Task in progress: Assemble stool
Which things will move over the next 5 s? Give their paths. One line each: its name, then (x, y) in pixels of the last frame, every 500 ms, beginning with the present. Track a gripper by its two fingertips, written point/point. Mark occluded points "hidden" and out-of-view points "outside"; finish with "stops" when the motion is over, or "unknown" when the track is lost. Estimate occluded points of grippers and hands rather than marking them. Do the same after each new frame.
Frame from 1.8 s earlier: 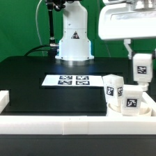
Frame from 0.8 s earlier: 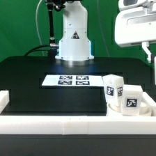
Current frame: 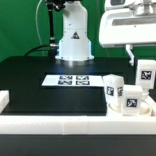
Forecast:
white stool leg: (146, 78) (148, 82) (146, 85) (143, 87) (143, 88) (143, 89) (144, 90) stops
gripper: (138, 65)/(155, 65) (141, 69)/outside (139, 72)/(155, 72) (136, 74)/(152, 74) (136, 74)/(151, 74) (137, 76)/(153, 76) (136, 79)/(151, 79) (135, 79)/(153, 79) (127, 69)/outside (127, 68)/outside (121, 70)/(151, 71)

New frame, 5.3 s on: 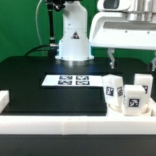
white stool leg: (143, 91) (143, 91) (143, 91) (143, 91) (143, 91) (144, 91) (144, 91) (142, 91) (140, 91) (138, 90) (137, 90)
white stool leg: (134, 101) (134, 101) (134, 101) (134, 101) (134, 101) (133, 101) (131, 101) (130, 101) (128, 101) (129, 100) (130, 100)
gripper: (118, 68)/(147, 70) (130, 67)/outside (135, 69)/outside (130, 73)/outside (129, 75)/outside (137, 77)/(152, 78) (137, 77)/(153, 78) (140, 78)/(154, 79) (142, 78)/(150, 80) (143, 77)/(145, 80) (144, 77)/(142, 80)

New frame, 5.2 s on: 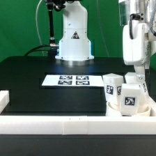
white stool leg: (114, 90) (114, 90) (114, 90) (114, 90) (114, 90) (114, 90) (114, 90) (114, 90) (114, 90) (114, 90) (110, 90)
white stool leg: (130, 100) (130, 100) (130, 100) (130, 100) (130, 100) (130, 100) (130, 100) (130, 100) (130, 100) (130, 100) (126, 100)
round white stool seat: (128, 111) (128, 111) (128, 111) (128, 111) (128, 111) (128, 111) (128, 111) (128, 111) (128, 111) (128, 111) (125, 111)
gripper: (145, 77)/(142, 80) (149, 67)/(147, 71) (145, 66)/(155, 71) (141, 65)/outside (132, 66)/outside (131, 68)/outside (131, 70)/(155, 70) (135, 72)/(153, 70) (135, 77)/(151, 75) (136, 79)/(149, 77) (137, 79)/(146, 78)

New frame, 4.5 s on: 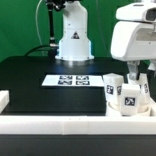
white stool leg: (139, 90) (137, 89) (136, 89) (138, 90) (141, 91) (144, 91) (145, 92) (145, 91) stops
white stool leg: (114, 90) (110, 90) (108, 90) (109, 90) (110, 90) (111, 90) stops
white stool leg: (130, 100) (126, 100) (126, 100) (127, 100) (127, 100) (127, 100) (127, 100) (129, 99) stops
round white stool seat: (128, 111) (125, 111) (123, 111) (123, 111) (124, 111) (126, 111) (126, 111) stops
gripper: (136, 79)/(149, 77) (137, 79)/(146, 78) (132, 79)/(146, 79) (132, 78)/(147, 80) (133, 78)/(147, 81) (136, 79)/(146, 82) (138, 79)/(144, 82) (140, 79)/(142, 83) (141, 74)/(147, 81) (139, 74)/(149, 81) (135, 74)/outside

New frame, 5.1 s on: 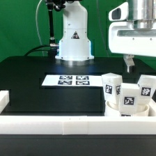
white stool leg: (112, 90) (112, 90) (112, 90) (112, 90) (112, 90) (112, 90) (112, 90) (112, 90) (113, 90) (117, 90) (117, 90)
white stool leg: (129, 99) (129, 99) (129, 99) (129, 99) (129, 99) (129, 99) (129, 99) (129, 99) (129, 100) (126, 101) (126, 101)
gripper: (135, 73)/outside (131, 75)/outside (132, 75)/outside (135, 76)/outside (136, 77)/(152, 74) (137, 77)/(147, 74) (145, 78)/(144, 74) (142, 84)/(143, 79) (137, 84)/(138, 81) (137, 82)/(137, 82) (136, 82)/(138, 82)

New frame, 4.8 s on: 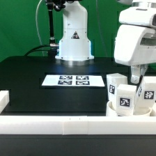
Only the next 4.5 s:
white stool leg: (146, 94) (147, 95) (147, 95) (147, 95) (147, 95) (146, 96) (146, 96) (145, 96) (144, 96) (143, 96)
white stool leg: (126, 101) (126, 101) (126, 101) (126, 101) (125, 101) (124, 101) (124, 101) (123, 100) stops
gripper: (137, 82)/(137, 82) (140, 82)/(144, 79) (141, 85)/(147, 80) (143, 86)/(149, 81) (143, 85)/(146, 82) (141, 84)/(148, 83) (140, 83)/(153, 84) (140, 83)/(155, 85) (140, 83)/(155, 86) (142, 83)/(155, 87)

